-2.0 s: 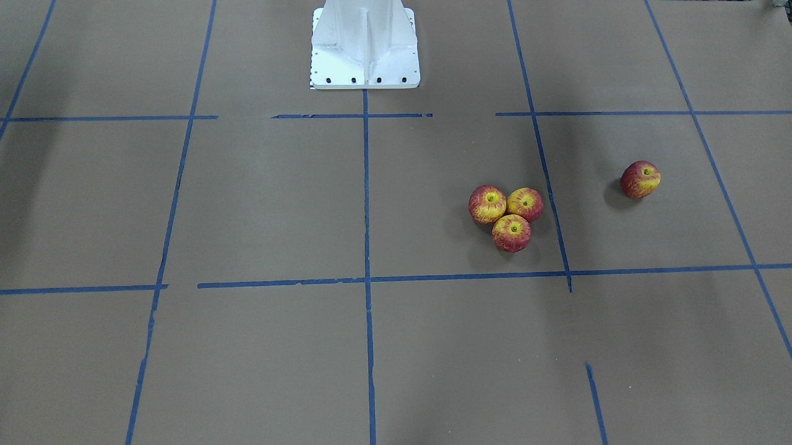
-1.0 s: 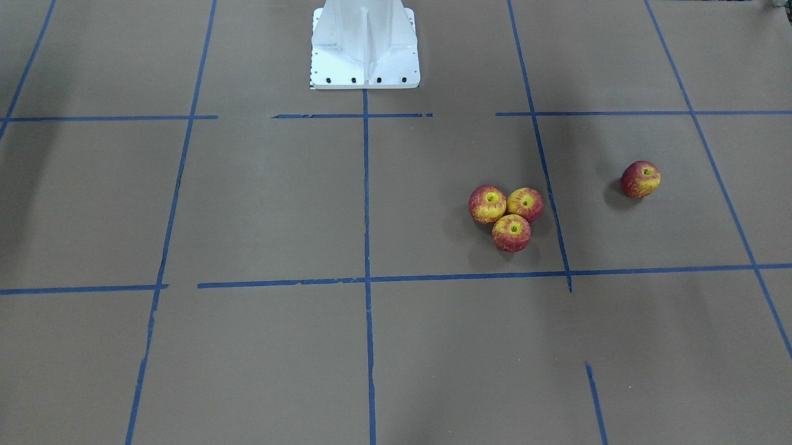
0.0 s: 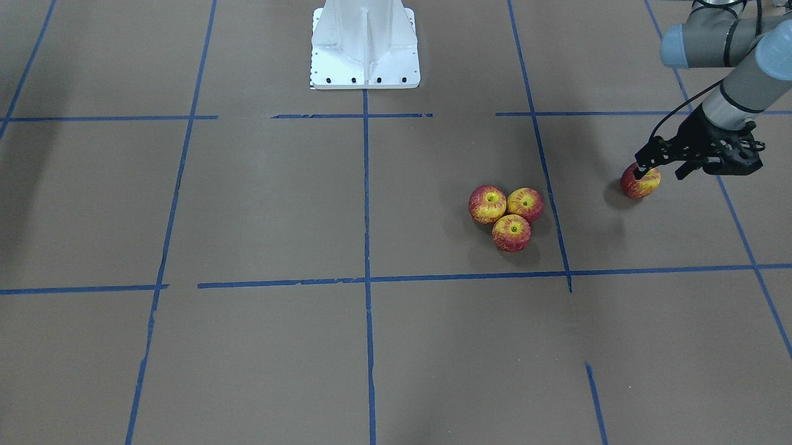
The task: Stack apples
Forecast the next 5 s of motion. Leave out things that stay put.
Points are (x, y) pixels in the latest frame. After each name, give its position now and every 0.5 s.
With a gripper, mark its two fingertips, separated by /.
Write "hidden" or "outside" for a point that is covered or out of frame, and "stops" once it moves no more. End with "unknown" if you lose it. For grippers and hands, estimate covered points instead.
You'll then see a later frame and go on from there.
red-yellow apple: (640, 179) (640, 179) (640, 179) (640, 179) (634, 177) (612, 167) (590, 158) (567, 168) (544, 178) (523, 187) (521, 192)
robot's left gripper: (675, 179)/(636, 178) (655, 173)/(617, 176) (662, 174)/(623, 177) (660, 180)/(621, 184) (653, 190)/(617, 193) (637, 187)/(610, 188) (595, 174)/(567, 174) (555, 191)/(524, 194) (534, 203)/(503, 206) (529, 206)/(497, 209) (525, 209)/(494, 212)

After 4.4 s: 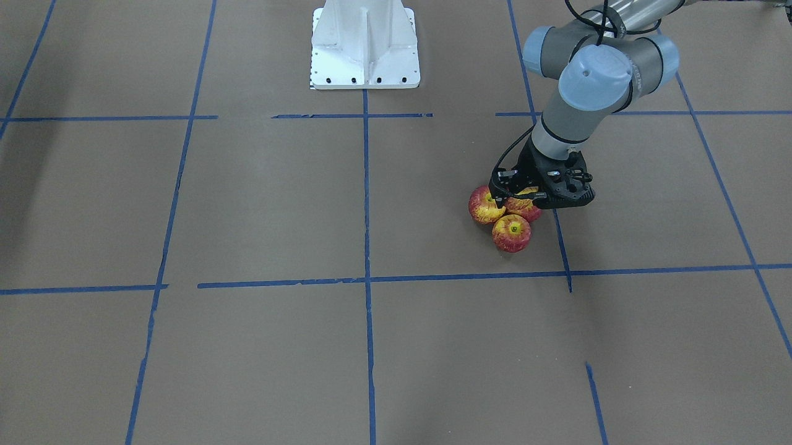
robot's left gripper: (529, 205)/(497, 208) (526, 209)/(494, 212) (525, 211)/(494, 214) (528, 217)/(497, 220) (535, 214)/(492, 218) (537, 211)/(493, 215) (587, 208)/(539, 208) (719, 195)/(665, 185) outside/(756, 152) outside/(773, 134) outside/(775, 133)

